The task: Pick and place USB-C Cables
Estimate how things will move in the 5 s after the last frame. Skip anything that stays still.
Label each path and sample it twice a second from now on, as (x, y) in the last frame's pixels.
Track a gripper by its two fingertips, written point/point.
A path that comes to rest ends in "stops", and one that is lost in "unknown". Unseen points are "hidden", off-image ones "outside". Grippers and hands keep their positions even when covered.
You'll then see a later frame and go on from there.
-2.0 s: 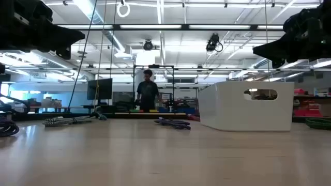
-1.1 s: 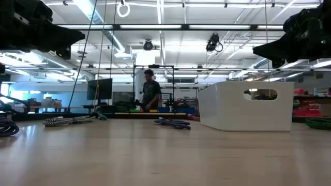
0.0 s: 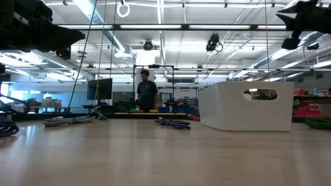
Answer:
red coiled cable: (195, 118) (195, 118) (195, 118) (195, 118) (195, 118) (195, 116) (195, 114) (196, 84) (196, 38) (224, 45) hidden
robot's right gripper: (278, 13)/(277, 15) (241, 8)/(241, 9) (177, 39)/(177, 40) (184, 73)/(185, 73) (193, 105)/(200, 106) (193, 121)/(200, 120) (196, 120)/(197, 120) (194, 82)/(195, 82) (192, 37)/(193, 38) (224, 54)/(225, 55) (226, 86)/(228, 87)

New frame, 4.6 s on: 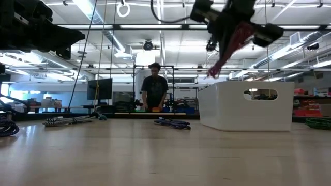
green braided cable: (322, 123) (322, 123) (322, 123) (322, 123) (322, 123) (322, 123) (320, 119) (309, 96) (298, 72) (253, 80) hidden
robot's right gripper: (225, 62)/(227, 63) (224, 87)/(226, 88) (218, 102)/(220, 103) (213, 101)/(223, 104) (212, 48)/(220, 55) (300, 35)/(308, 42) outside outside (304, 86)/(307, 86) (229, 70)/(230, 71) (236, 103)/(238, 103)

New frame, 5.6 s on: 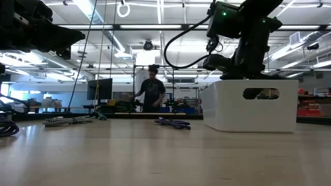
black-and-white braided cable: (67, 121) (67, 121) (67, 121) (67, 121) (67, 121) (67, 121) (67, 121) (90, 111) (145, 55) (163, 22) (170, 19)
robot's left gripper: (83, 37)/(82, 35) (83, 37)/(82, 35) (84, 27)/(82, 26) (92, 20)/(92, 20) (125, 22)/(125, 22) (86, 56)/(88, 56) (68, 106)/(84, 103) (90, 125)/(93, 124) (163, 36)/(163, 34) (172, 12)/(172, 10) (172, 12)/(173, 9)
robot's right gripper: (232, 109)/(242, 112) (224, 51)/(233, 60) (222, 32)/(229, 42) (226, 30)/(233, 40) (244, 59)/(250, 64) (242, 75)/(245, 79) (236, 57)/(240, 63) (237, 33)/(240, 41) (219, 26)/(221, 34) outside/(176, 5) outside/(172, 1)

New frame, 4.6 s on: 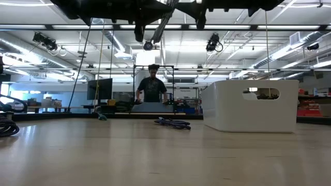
black-and-white braided cable: (164, 19) (171, 19) (253, 51) (257, 91) hidden hidden hidden hidden hidden hidden hidden
dark purple braided cable: (5, 127) (5, 127) (5, 127) (5, 127) (5, 127) (5, 127) (5, 127) (5, 127) (5, 127) (66, 105) (126, 84)
robot's left gripper: (172, 12)/(172, 10) (171, 19)/(172, 15) (167, 38)/(168, 31) (167, 38)/(168, 32) (165, 41)/(167, 35) (165, 41)/(166, 36) (161, 36)/(162, 33) (2, 72)/(11, 68) outside (56, 142)/(59, 141) (143, 89)/(144, 88)
robot's right gripper: outside/(173, 5) outside/(176, 1) (235, 41)/(236, 42) (238, 80)/(239, 81) (239, 96)/(245, 99) (236, 67)/(243, 74) (234, 69)/(239, 76) (234, 69)/(237, 75) (240, 69)/(241, 74) (257, 51)/(257, 57) (256, 40)/(256, 47)

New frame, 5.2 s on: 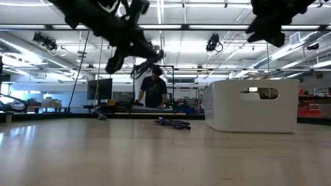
dark purple braided cable: (148, 63) (170, 19) (170, 19) (169, 18) (183, 26) (238, 64) hidden hidden hidden hidden hidden
white plastic bin: (251, 106) (251, 106) (251, 106) (251, 106) (251, 106) (251, 106) (256, 106) (261, 106) stops
robot's left gripper: (159, 57)/(159, 56) (175, 10)/(176, 9) (176, 9)/(176, 7) (175, 10)/(176, 7) (160, 44)/(164, 36) (145, 62)/(149, 55) (145, 63)/(149, 57) (144, 63)/(148, 57) (144, 63)/(148, 57) (144, 63)/(148, 57) (103, 87)/(110, 85)
robot's right gripper: (246, 35)/(247, 42) (189, 2)/(190, 17) outside/(168, 9) outside/(167, 2) (175, 9)/(175, 12) (223, 59)/(225, 61) (237, 91)/(240, 92) (248, 101)/(252, 102) (252, 94)/(265, 99) (242, 49)/(249, 59) (226, 6)/(228, 19)

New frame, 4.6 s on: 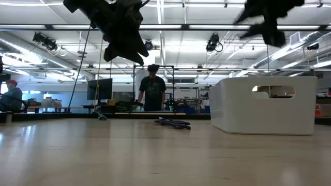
teal coiled cable: (99, 116) (99, 116) (99, 116) (100, 116) (103, 116) (121, 95) (160, 41) (203, 25) (233, 67) (228, 80) hidden
robot's left gripper: (144, 63)/(148, 56) (97, 90)/(104, 89) (93, 96)/(106, 93) (92, 116)/(104, 116) (103, 120)/(108, 120) (113, 106)/(114, 106) (163, 40)/(164, 39) (219, 23)/(220, 21) (239, 75)/(241, 74) (227, 90)/(231, 87) (225, 73)/(237, 62)
robot's right gripper: (235, 29)/(240, 42) (227, 9)/(229, 21) (227, 11)/(230, 23) (225, 14)/(228, 26) (224, 17)/(227, 28) (227, 19)/(231, 30) (242, 28)/(246, 37) (256, 24)/(259, 33) (259, 18)/(262, 27) stops

